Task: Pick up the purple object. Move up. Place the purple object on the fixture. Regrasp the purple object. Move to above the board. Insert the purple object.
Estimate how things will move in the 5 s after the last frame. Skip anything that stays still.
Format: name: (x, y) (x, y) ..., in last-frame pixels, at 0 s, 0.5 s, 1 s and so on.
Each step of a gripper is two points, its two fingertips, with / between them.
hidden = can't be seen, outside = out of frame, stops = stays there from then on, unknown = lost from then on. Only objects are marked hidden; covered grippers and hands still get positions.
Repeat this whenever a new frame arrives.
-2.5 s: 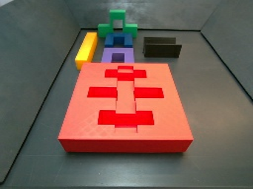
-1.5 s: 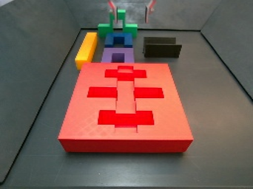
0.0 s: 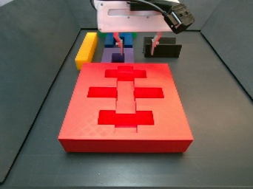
purple U-shaped block: (118, 58) (118, 58) (118, 58) (118, 58) (118, 58) (118, 58) (119, 58) (118, 57) (117, 56) (118, 49) (123, 42)
gripper: (151, 53)/(123, 53) (146, 53)/(118, 54) (151, 58)/(124, 59) (144, 57)/(117, 58) (144, 62)/(118, 62) (143, 66)/(117, 66) (136, 66)/(124, 66) (136, 64)/(124, 64) (135, 64)/(123, 64) (135, 52)/(123, 52) (137, 50)/(124, 50)

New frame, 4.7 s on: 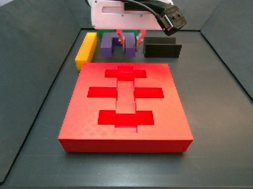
purple U-shaped block: (118, 44) (127, 39) (141, 28) (156, 21) (163, 17) (165, 19) (164, 23) (171, 21) (176, 24) (170, 33) (162, 39)
gripper: (136, 50)/(124, 50) (143, 46)/(131, 46) (162, 28)/(149, 29) (174, 17)/(161, 18) (183, 15)/(169, 16) (185, 16)/(171, 16) (181, 23)/(169, 22) (188, 19)/(176, 19) (200, 14)/(187, 15) (187, 31)/(175, 31) (180, 36)/(168, 36)

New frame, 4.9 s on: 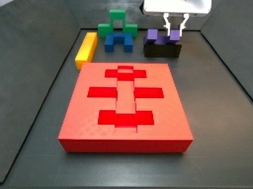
gripper: (180, 35)/(169, 35) (187, 36)/(161, 36) (191, 36)/(166, 36) (194, 37)/(168, 36) (195, 39)/(168, 39) (196, 38)/(167, 38) (196, 25)/(169, 26) (195, 25)/(168, 24) (190, 36)/(164, 35) (187, 40)/(162, 39) (182, 39)/(170, 38)

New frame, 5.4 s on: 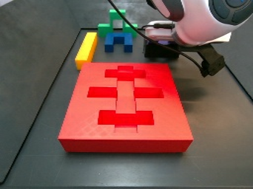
purple U-shaped block: (162, 41) (162, 38) (163, 32) hidden hidden hidden hidden hidden hidden (106, 20) (104, 57)
gripper: (180, 40)/(169, 40) (179, 40)/(168, 40) (184, 21)/(172, 21) outside outside outside outside outside outside outside (141, 35)/(113, 41)

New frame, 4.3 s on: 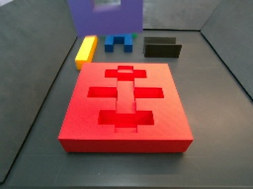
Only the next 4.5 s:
purple U-shaped block: (107, 6) (105, 42) (107, 74) (123, 95) (138, 97) (133, 98) (129, 99) (125, 101) (124, 106) (124, 113)
gripper: outside (142, 15)/(113, 21) (144, 58)/(117, 64) (157, 83)/(132, 87) (173, 89)/(147, 92) (168, 90)/(143, 92) (162, 93)/(138, 95) (155, 93)/(132, 95) (153, 96)/(130, 98) (155, 109)/(134, 110)

